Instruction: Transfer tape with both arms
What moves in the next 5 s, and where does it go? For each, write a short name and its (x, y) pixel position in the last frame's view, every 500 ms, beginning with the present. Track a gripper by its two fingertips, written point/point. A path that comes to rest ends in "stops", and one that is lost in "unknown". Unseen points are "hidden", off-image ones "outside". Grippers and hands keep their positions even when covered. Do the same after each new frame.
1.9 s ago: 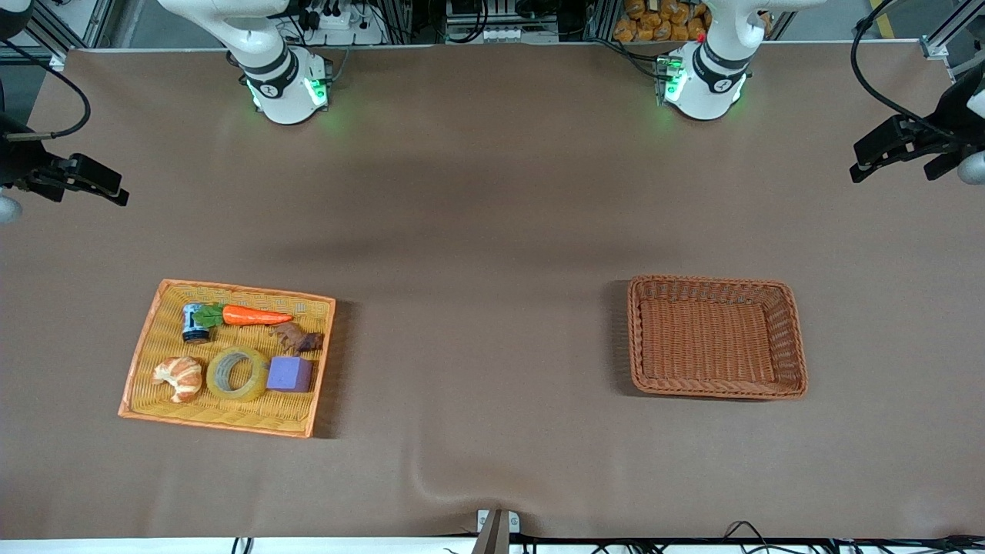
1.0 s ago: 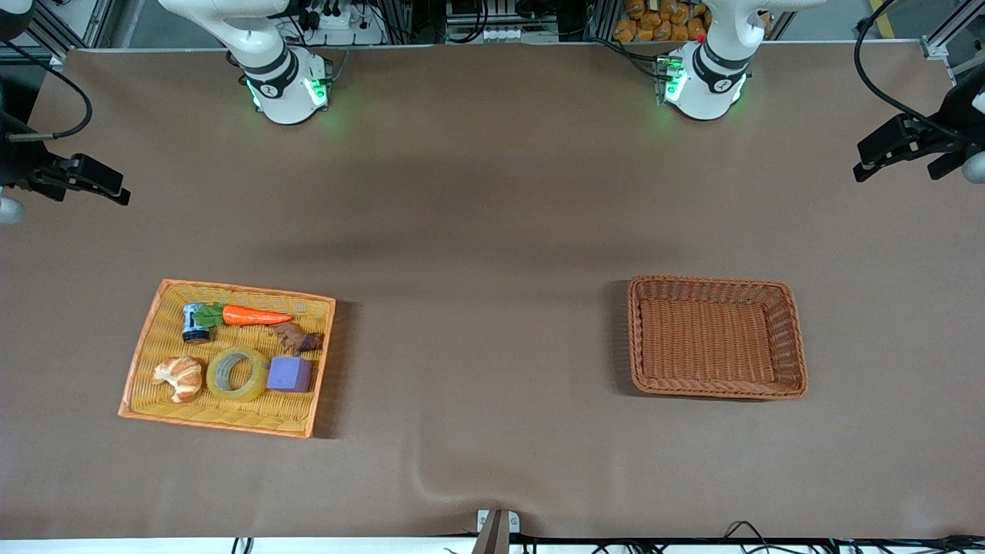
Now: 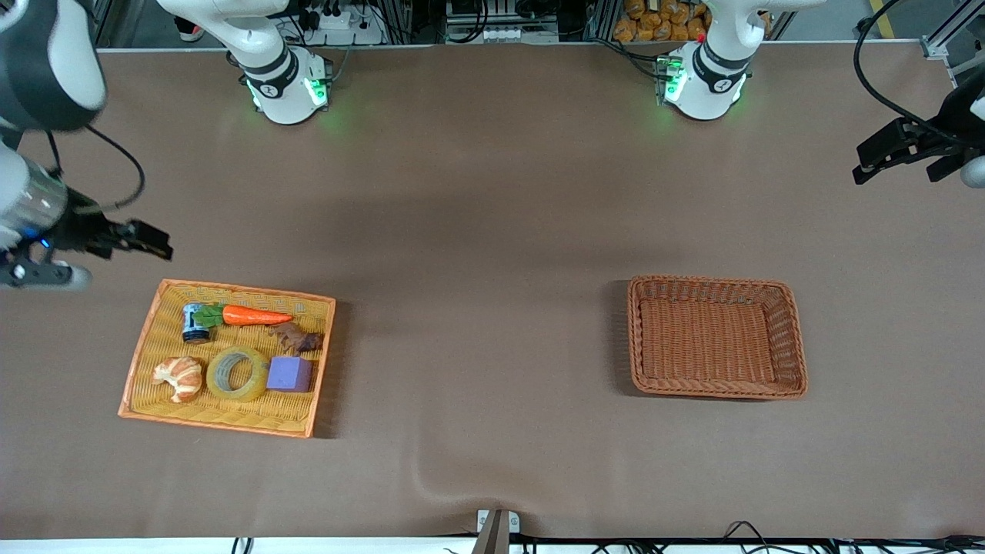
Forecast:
yellow tape roll: (237, 374) (237, 374) (237, 374) (237, 374) (237, 374) (240, 367) (200, 356) (221, 344) (337, 332) (410, 319) (473, 303)
robot's right gripper: (113, 255)/(168, 256) (143, 316)/(193, 319) (165, 360)/(211, 361) (176, 379)/(219, 374) (203, 371)/(237, 367) (217, 370)/(226, 368) (173, 361)/(184, 359) (186, 354)/(197, 351) (307, 346)/(318, 341) (382, 326)/(393, 324) (443, 303)/(453, 303)

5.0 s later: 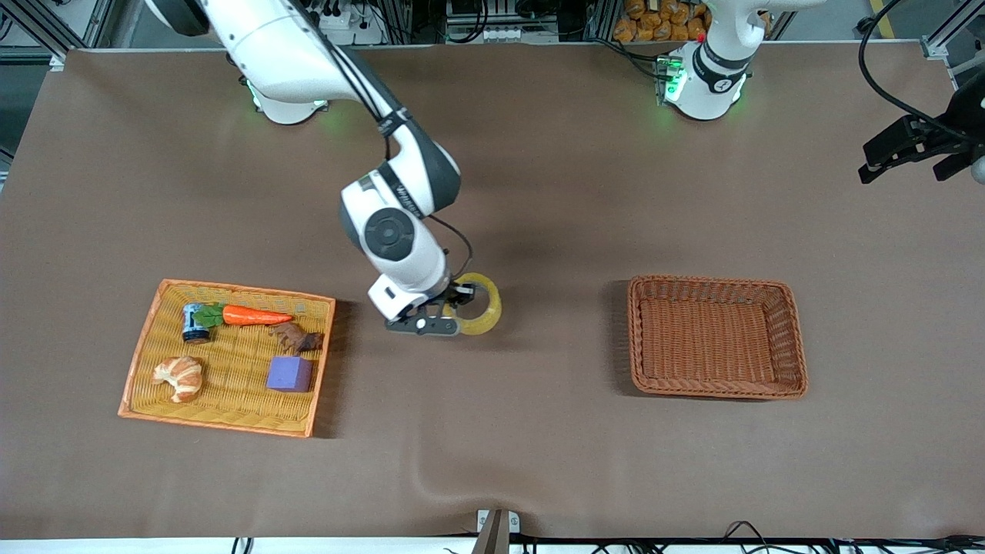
yellow tape roll: (473, 303) (496, 297) (497, 297) (497, 297) (497, 297) (497, 297) (497, 297) (500, 301) (553, 313) (673, 321) (725, 324)
robot's left gripper: (865, 178)/(935, 174) (865, 178)/(935, 174) (859, 177)/(928, 174) (751, 210)/(813, 213) (552, 259)/(603, 260) (503, 296)/(546, 297) (502, 293)/(543, 294) (511, 297)/(534, 298) (552, 320)/(563, 320) (706, 316)/(717, 314) (749, 322)/(760, 319)
robot's right gripper: (442, 303)/(452, 303) (470, 292)/(480, 294) (454, 301)/(484, 307) (334, 327)/(381, 330) (217, 304)/(269, 298) (137, 264)/(193, 256) (75, 232)/(134, 227) (67, 203)/(126, 205) (58, 198)/(118, 199) stops

